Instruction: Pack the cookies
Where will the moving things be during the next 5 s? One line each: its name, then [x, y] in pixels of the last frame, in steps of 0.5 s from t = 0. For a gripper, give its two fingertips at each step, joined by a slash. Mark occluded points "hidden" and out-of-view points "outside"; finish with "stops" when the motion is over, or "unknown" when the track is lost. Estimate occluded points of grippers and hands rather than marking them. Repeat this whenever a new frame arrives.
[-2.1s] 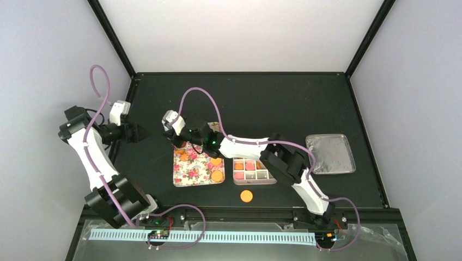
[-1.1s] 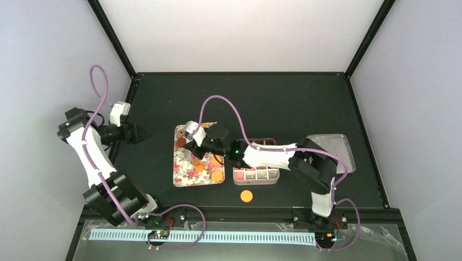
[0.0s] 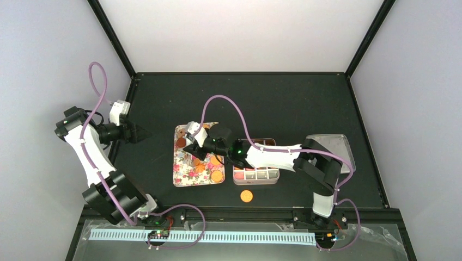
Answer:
metal tongs: [194, 153] [196, 154] [192, 146] [231, 149] [247, 164] [248, 167] [239, 160] [229, 152] [198, 156] stops
small orange swirl cookie: [197, 162] [198, 162] [191, 154] [228, 158] [250, 172] [251, 176] stops
robot's left gripper: [138, 121]/[151, 127] [138, 122]/[151, 127] [139, 122]/[151, 127] [141, 119]/[152, 125] [147, 119]/[157, 127] [148, 120]/[158, 128] [148, 121]/[158, 129] [147, 121]/[158, 129] [126, 124]/[145, 129] [104, 124]/[128, 124] [105, 124]/[129, 125]
robot's right gripper: [181, 146]/[185, 136] [182, 145]/[185, 139] [184, 138]/[188, 131] [224, 135]/[229, 129] [240, 151]/[245, 146] [240, 152]/[246, 146] [241, 152]/[248, 145] [223, 139]/[230, 131] [188, 146]/[194, 137] [184, 153]/[189, 144] [183, 152]/[187, 146]

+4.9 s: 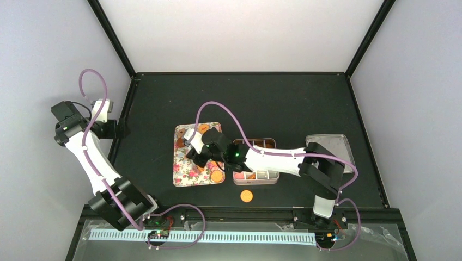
metal tongs: [196, 159] [209, 152] [247, 159] [257, 165] [260, 167] [250, 154] [210, 149] [207, 149] [208, 146] [208, 142] [210, 141]
orange flower-shaped cookie: [201, 167] [212, 160] [249, 166] [257, 172] [260, 174] stops
robot's left gripper: [105, 124]/[129, 125] [110, 121]/[133, 122] [126, 119]/[146, 123] [135, 118]/[154, 124] [136, 119]/[155, 125] [136, 120]/[155, 126] [136, 121]/[156, 128] stops
robot's right gripper: [183, 152]/[187, 146] [195, 138]/[199, 132] [244, 148]/[249, 143] [252, 154]/[258, 149] [252, 154]/[260, 146] [243, 143]/[251, 135] [199, 138]/[206, 129] [195, 140]/[201, 133] [195, 139]/[201, 132] [194, 122]/[200, 116] [198, 130]/[204, 124]

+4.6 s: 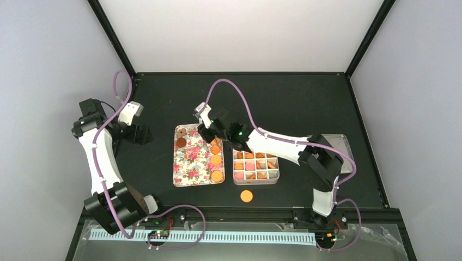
metal tongs: [209, 141] [210, 142] [217, 142] [251, 143] [271, 153] [261, 149] [240, 138] [224, 130] [208, 123] [210, 123] [213, 123]
small deep-orange cookie: [215, 150] [216, 152] [221, 152] [251, 151] [270, 155] stops
robot's left gripper: [136, 125]/[155, 132] [135, 124]/[155, 131] [137, 123]/[156, 131] [142, 121]/[160, 129] [147, 121]/[164, 130] [147, 121]/[164, 130] [147, 125]/[163, 132] stops
robot's right gripper: [195, 127]/[202, 121] [198, 130]/[203, 125] [202, 126]/[207, 121] [249, 130]/[255, 127] [268, 143]/[273, 141] [249, 127]/[253, 124] [239, 122]/[243, 120] [201, 101]/[206, 97] [196, 109]/[202, 104] [197, 110]/[202, 105] [199, 104]/[201, 102]

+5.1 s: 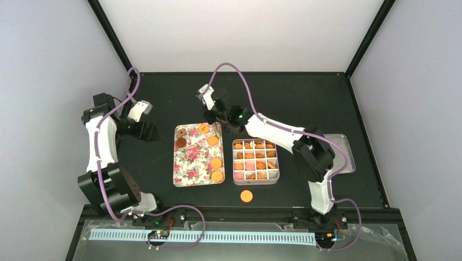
metal tongs: [214, 123] [239, 128] [262, 149] [274, 161] [276, 158] [277, 157] [278, 156] [279, 157] [280, 158] [282, 157] [282, 154]
round green cookie: [217, 133] [240, 139] [264, 162] [277, 176] [277, 174] [276, 174] [275, 174] [275, 174] [275, 174] [275, 174] [271, 175]
robot's right gripper: [201, 106]/[203, 104] [230, 108]/[233, 106] [265, 136]/[269, 134] [265, 138]/[268, 136] [268, 132]/[271, 131] [270, 132]/[273, 131] [276, 130]/[279, 130] [279, 130]/[283, 130] [283, 132]/[286, 132] [282, 131]/[291, 131] [284, 129]/[289, 129]

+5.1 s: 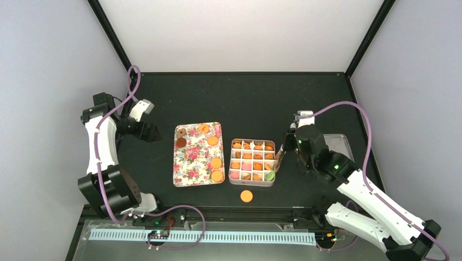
metal tongs: [282, 153] [265, 129] [262, 134] [277, 155] [278, 156] [253, 149] [214, 145] [207, 149] stops
robot's right gripper: [284, 127]/[289, 126] [276, 108]/[281, 107] [250, 108]/[254, 106] [279, 132]/[283, 131] [275, 135]/[280, 133] [252, 119]/[256, 118] [208, 121]/[212, 121] [207, 118]/[222, 119] [286, 105]/[302, 111] [296, 129]/[309, 132] [302, 139]/[311, 141]

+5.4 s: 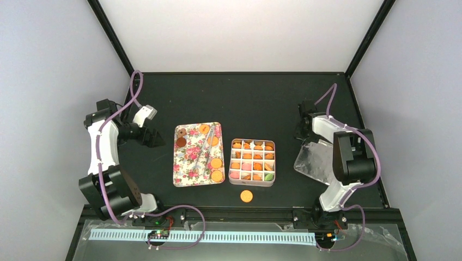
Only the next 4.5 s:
tin lid with rabbit print and silver underside: [318, 162] [311, 144] [297, 121] [271, 107] [248, 100] [236, 100] [224, 99] [215, 100] [222, 106] [232, 114]
robot's left gripper: [153, 128]/[167, 137] [166, 122]/[178, 134] [180, 120]/[191, 134] [205, 114]/[213, 134] [227, 97]/[237, 118] [229, 101]/[231, 103] [218, 95]/[219, 98] [206, 107]/[207, 109] [213, 119]/[213, 120] [219, 121]/[215, 130]
robot's right gripper: [303, 137]/[304, 137] [303, 115]/[303, 115] [297, 100]/[297, 100] [282, 79]/[282, 79] [258, 77]/[258, 78] [247, 80]/[247, 81] [246, 80]/[255, 88] [260, 96]/[266, 106] [251, 101]/[253, 106] [251, 103]/[252, 104]

